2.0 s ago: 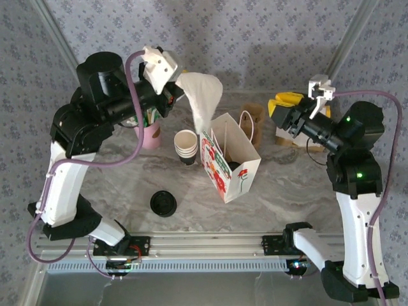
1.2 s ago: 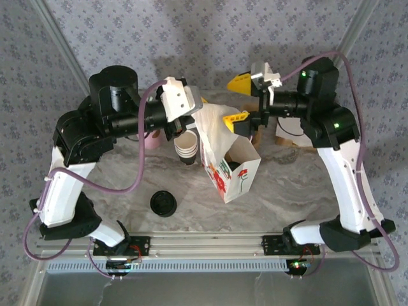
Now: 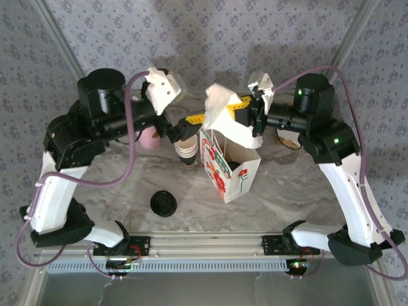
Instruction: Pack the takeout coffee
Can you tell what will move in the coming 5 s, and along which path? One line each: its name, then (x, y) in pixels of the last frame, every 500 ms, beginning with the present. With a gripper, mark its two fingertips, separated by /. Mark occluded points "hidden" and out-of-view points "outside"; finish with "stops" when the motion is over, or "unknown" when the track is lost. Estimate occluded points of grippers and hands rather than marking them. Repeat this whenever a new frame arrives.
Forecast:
white paper napkin: (229, 119) (228, 116) (227, 112) (227, 112) (225, 110) (227, 109) (233, 106) (239, 104) (231, 105) (224, 104) (223, 111)
robot's left gripper: (181, 83)/(201, 115) (195, 88)/(216, 116) (197, 79)/(212, 107) (213, 95)/(217, 114) (216, 103)/(216, 104) (217, 108)/(217, 108) (217, 108)/(217, 108) (204, 97)/(212, 108) (180, 89)/(193, 100) (177, 90)/(191, 101) (175, 92)/(188, 102)
robot's right gripper: (229, 107)/(229, 107) (230, 93)/(231, 92) (230, 107)/(230, 106) (231, 107)/(231, 107) (231, 105)/(232, 103) (234, 98)/(237, 87) (230, 95)/(230, 94) (247, 88)/(247, 88) (236, 90)/(236, 90) (230, 90)/(231, 90) (228, 99)/(228, 99)

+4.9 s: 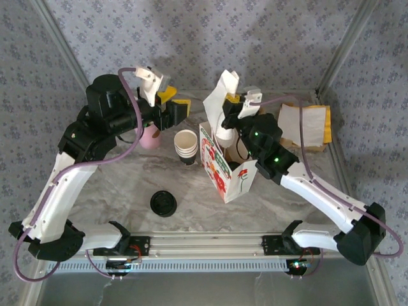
white paper napkin: (222, 109) (225, 118) (226, 124) (225, 129) (227, 137) (230, 147) stops
robot's left gripper: (175, 91)/(188, 102) (175, 92)/(188, 102) (178, 92)/(191, 103) (178, 91)/(191, 102) (180, 91)/(193, 101) (180, 91)/(193, 101) (180, 91)/(193, 101) (140, 93)/(169, 98) (97, 151)/(122, 142) (105, 159)/(128, 154) (116, 151)/(137, 148)
robot's right gripper: (228, 96)/(229, 96) (228, 109)/(228, 109) (232, 113)/(232, 113) (226, 120)/(227, 120) (223, 125)/(228, 123) (227, 121)/(238, 118) (236, 123)/(249, 120) (277, 114)/(296, 115) (298, 146)/(315, 154) (284, 157)/(306, 162) (272, 151)/(294, 152)

